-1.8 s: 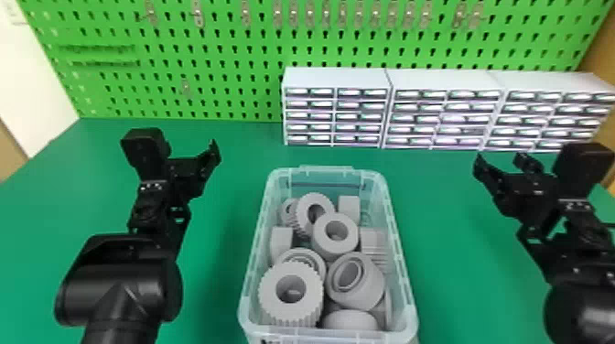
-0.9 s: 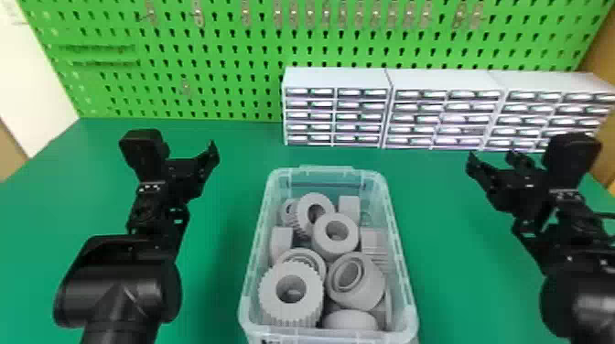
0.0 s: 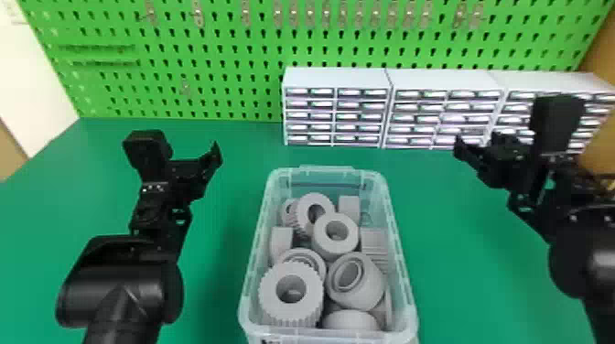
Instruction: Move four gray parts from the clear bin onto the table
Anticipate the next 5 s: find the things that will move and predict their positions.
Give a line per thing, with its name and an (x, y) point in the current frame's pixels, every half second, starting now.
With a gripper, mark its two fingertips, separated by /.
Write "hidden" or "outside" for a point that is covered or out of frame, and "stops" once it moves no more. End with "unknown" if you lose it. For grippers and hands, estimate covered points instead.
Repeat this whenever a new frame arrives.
robot's right gripper: (459, 136)/(492, 133) (440, 134)/(471, 130) (400, 141)/(427, 136) (361, 157)/(386, 150) (346, 177)/(370, 170) (343, 201)/(367, 193) (337, 208)/(360, 199) (329, 213)/(353, 203) (331, 222)/(356, 211) (330, 223)/(354, 212) (330, 229)/(353, 219)

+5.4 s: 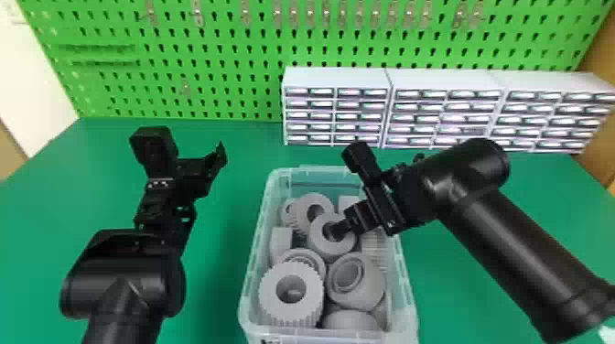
smooth gray ring: (332, 236) (326, 230) (327, 217) (339, 198) (362, 181) (401, 171) (439, 177) (470, 196) (476, 225) (472, 245) (470, 259)
robot's right gripper: (332, 231)/(345, 225) (331, 224)/(339, 220) (332, 210)/(341, 206) (344, 189)/(353, 186) (370, 174)/(380, 171) (411, 163)/(422, 161) (449, 172)/(461, 171) (483, 191)/(495, 192) (487, 224)/(499, 224) (482, 242)/(493, 243) (479, 257)/(490, 257)

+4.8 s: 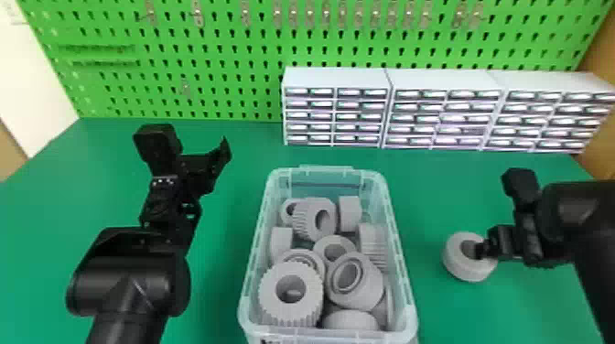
robot's right gripper: (479, 254)/(491, 255) (479, 260)/(490, 261) (478, 256)/(489, 257) (462, 252)/(492, 254) (456, 211)/(487, 211) (446, 178)/(486, 177) (448, 162)/(496, 160) (443, 146)/(493, 141) (425, 132)/(476, 123) (414, 126)/(464, 115) (397, 125)/(447, 112)

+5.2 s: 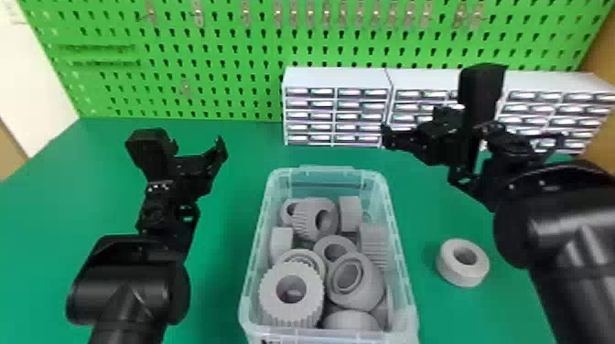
robot's left gripper: (181, 141)/(222, 138) (180, 140)/(221, 137) (176, 141)/(217, 138) (170, 139)/(212, 136) (170, 140)/(211, 137) (171, 139)/(212, 137) (172, 138)/(214, 136) (170, 139)/(211, 137) (160, 142)/(202, 140) (155, 146)/(197, 144) (147, 150)/(189, 147)
robot's right gripper: (384, 123)/(433, 108) (353, 122)/(399, 105) (337, 126)/(381, 109) (324, 139)/(366, 123) (320, 143)/(362, 131) (322, 157)/(361, 144) (309, 171)/(348, 156) (303, 181)/(341, 165) (306, 200)/(343, 184) (306, 226)/(340, 209) (302, 253)/(334, 233)

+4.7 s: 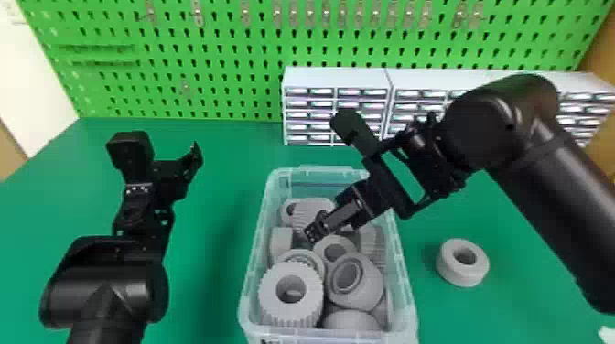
large gray gear: (291, 295) (291, 295) (291, 295) (291, 295) (291, 295) (291, 295) (292, 293) (295, 284) (297, 276) (297, 273) (301, 261)
robot's left gripper: (154, 147)/(196, 145) (151, 145)/(193, 143) (152, 140)/(194, 138) (153, 137)/(195, 135) (155, 135)/(197, 133) (156, 134)/(198, 132) (156, 131)/(198, 129) (154, 132)/(197, 130) stops
robot's right gripper: (305, 237)/(338, 219) (304, 258)/(335, 238) (296, 267)/(329, 244) (288, 273)/(321, 248) (288, 277)/(321, 252) (293, 281)/(327, 257) (294, 282)/(324, 260) (300, 274)/(310, 267) (300, 268)/(309, 262) (300, 267)/(309, 260) (304, 255)/(313, 249)

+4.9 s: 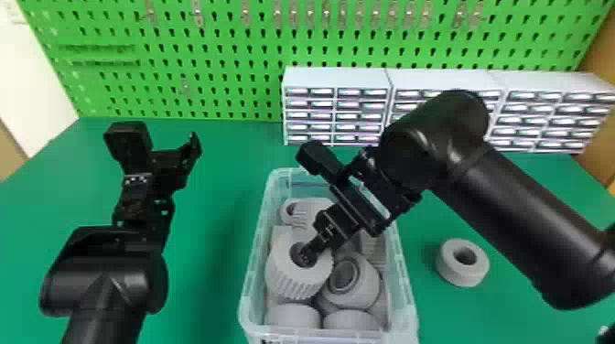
large gray gear: (299, 265) (310, 244) (327, 215) (358, 195) (394, 181) (428, 185) (454, 194) (490, 211) (522, 242) (541, 273) (544, 290)
robot's right gripper: (303, 258)/(312, 252) (312, 241)/(321, 236) (330, 211)/(339, 206) (359, 189)/(369, 186) (399, 180)/(410, 179) (433, 185)/(444, 185) (460, 194)/(472, 194) (497, 211)/(509, 212) (531, 244)/(545, 247) (555, 277)/(570, 281) (554, 296)/(569, 301)

